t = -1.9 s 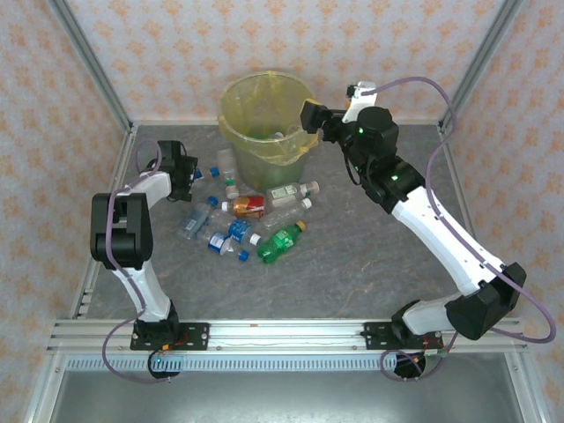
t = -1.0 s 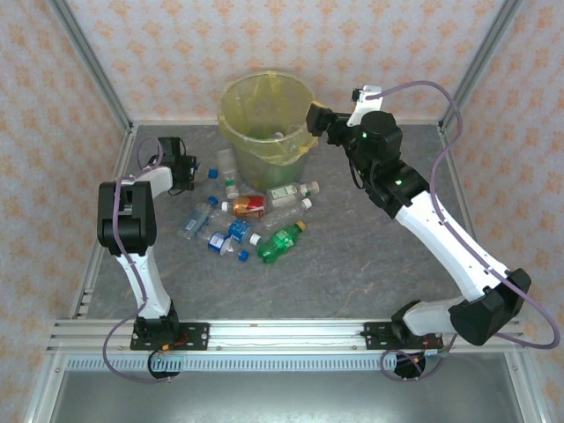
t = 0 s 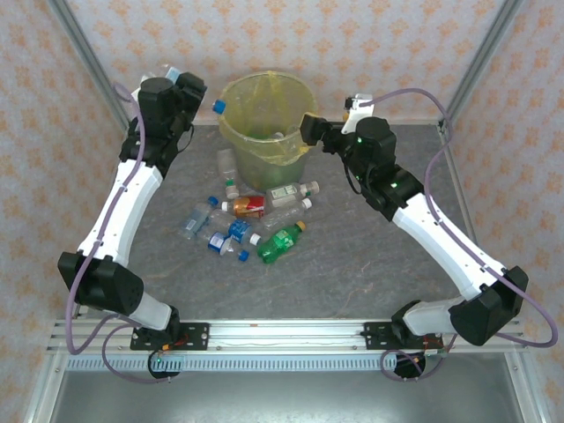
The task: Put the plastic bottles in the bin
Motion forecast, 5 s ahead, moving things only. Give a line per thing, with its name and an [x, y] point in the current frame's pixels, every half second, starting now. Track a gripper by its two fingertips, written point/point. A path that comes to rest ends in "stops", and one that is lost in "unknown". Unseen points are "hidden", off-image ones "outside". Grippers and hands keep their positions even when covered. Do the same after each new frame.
clear bottle with blue cap and pale label: [182, 84] [236, 63] [262, 94] [262, 138] [263, 141] stops
robot's left gripper: [185, 100]/[193, 81] [232, 73]/[250, 62] [243, 86]/[269, 79] [235, 82]/[268, 73] [192, 110]/[224, 97] [167, 164]/[191, 147] [194, 179]/[214, 165] [210, 173]/[229, 161] [212, 173]/[231, 161] [201, 176]/[221, 164] [202, 180]/[223, 164]
robot's right gripper: [309, 115]/[343, 117] [318, 116]/[353, 117] [322, 120]/[356, 122] [322, 121]/[356, 125] [313, 124]/[346, 125] [300, 129]/[332, 129] [301, 126]/[333, 127] [306, 124]/[339, 126] [311, 123]/[345, 127] stops

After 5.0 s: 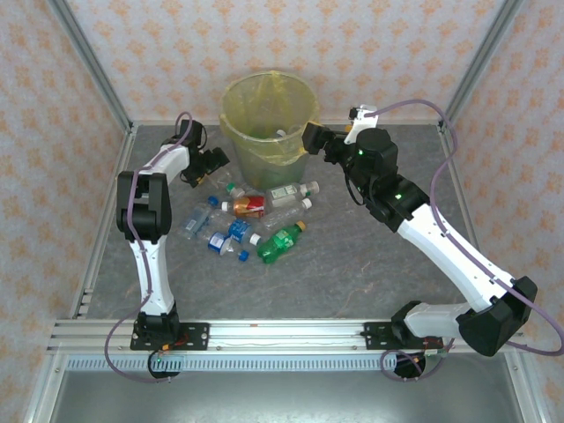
clear bottle with green neck band: [220, 179] [219, 181] [220, 167] [222, 166] [222, 166] [222, 166] [218, 167] [213, 154] [207, 124] [239, 102] [273, 116]
robot's left gripper: [202, 180]/[223, 164] [205, 179]/[222, 167] [186, 150]/[202, 136] [180, 139]/[198, 122] [198, 164]/[217, 151] [208, 159]/[227, 149] [210, 167]/[225, 161] [195, 149]/[209, 141] [175, 114]/[192, 103] [221, 70]/[239, 61] [258, 87]/[284, 82]

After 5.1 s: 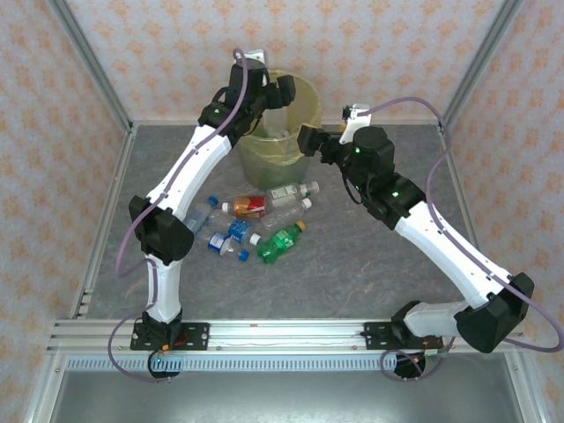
clear bottle with green neck band: [276, 121] [265, 129] [267, 134] stops
green soda bottle: [280, 242] [280, 242] [280, 242] [280, 242] [280, 242] [282, 243] [286, 240] [293, 202] [300, 152] [308, 101] [285, 113]
robot's left gripper: [257, 87]/[286, 82] [248, 78]/[281, 71] [215, 111]/[249, 101] [197, 164]/[231, 157] [188, 188]/[221, 183] [188, 191]/[221, 187] [188, 191]/[222, 187] [188, 190]/[222, 186] [185, 182]/[220, 177] [177, 178]/[212, 171] [176, 176]/[211, 168]
robot's right gripper: [305, 126]/[339, 127] [305, 130]/[338, 131] [303, 155]/[330, 162] [294, 197]/[314, 212] [282, 226]/[300, 244] [277, 234]/[293, 250] [280, 233]/[293, 245] [296, 189]/[310, 202] [308, 102]/[325, 116] [299, 77]/[320, 85] [294, 80]/[328, 89]

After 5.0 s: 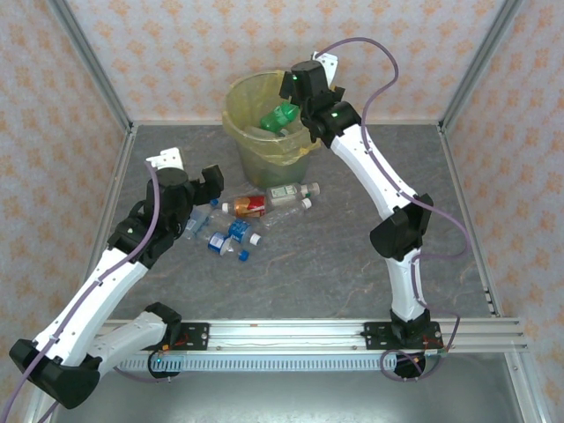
green soda bottle: [283, 114] [276, 122] stops
bluish water bottle with blue cap: [197, 219] [197, 219] [197, 219] [197, 219] [198, 219] [193, 218] [189, 217] [188, 219] [186, 222] [183, 216] [182, 170]
robot's left gripper: [176, 176]/[211, 168] [174, 180]/[209, 171] [168, 196]/[200, 186] [172, 207]/[201, 202] [176, 215]/[205, 211] [168, 214]/[196, 208] [174, 199]/[200, 191] [178, 212]/[203, 206] [173, 217]/[194, 211] [174, 218]/[191, 213] [165, 158]/[182, 151]
robot's right gripper: [293, 80]/[328, 89] [279, 87]/[315, 95] [265, 100]/[302, 105] [264, 107]/[302, 105] [282, 102]/[318, 102] [282, 102]/[318, 101] [285, 109]/[320, 109] [291, 109]/[326, 109] stops

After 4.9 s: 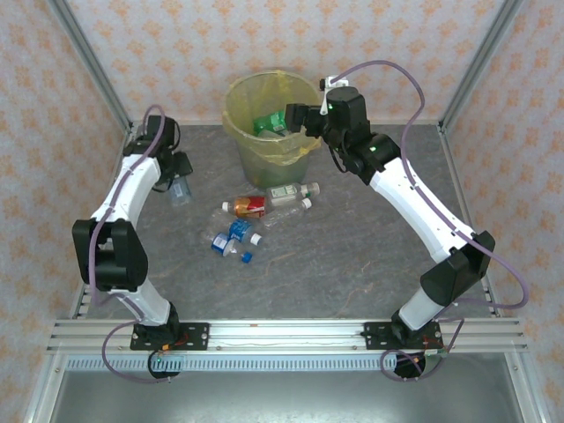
bluish water bottle with blue cap: [177, 183] [203, 115] [224, 90] [249, 105] [258, 115] stops
robot's left gripper: [166, 176]/[182, 170] [188, 100]/[206, 93] [219, 61]/[237, 55] [246, 67]/[265, 64] [235, 63]/[270, 60] [203, 86]/[240, 78] [189, 172]/[215, 155] [193, 235]/[209, 212] [205, 258]/[218, 234] [209, 256]/[223, 234] [211, 251]/[220, 236]
robot's right gripper: [293, 109]/[328, 109] [293, 103]/[328, 104] [292, 103]/[328, 104] [293, 100]/[328, 102] [293, 98]/[329, 101] [284, 102]/[318, 105] [252, 125]/[284, 121] [247, 139]/[277, 131] [249, 145]/[278, 137] stops

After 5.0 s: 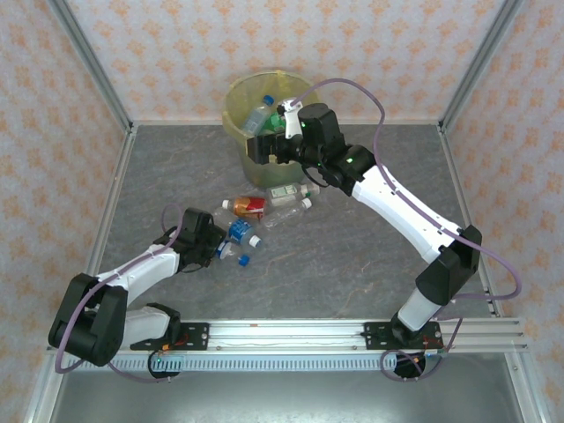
bottle with dark blue label and blue cap: [221, 248] [206, 229] [197, 167] [214, 113] [252, 92] hidden [299, 121] stops
robot's left gripper: [211, 252]/[221, 236] [195, 232]/[204, 217] [180, 166]/[192, 152] [191, 103]/[206, 91] [234, 77]/[252, 70] [252, 91]/[280, 84] [217, 92]/[251, 81] [181, 144]/[212, 128] [164, 185]/[192, 165] [163, 191]/[191, 171] [162, 193]/[189, 172]
robot's right gripper: [250, 144]/[280, 135] [247, 138]/[277, 130] [251, 124]/[284, 118] [260, 118]/[295, 115] [276, 106]/[313, 105] [281, 111]/[318, 111] [276, 118]/[311, 119] [247, 163]/[274, 157] [242, 218]/[257, 210] [247, 238]/[260, 230] [250, 246]/[261, 237]

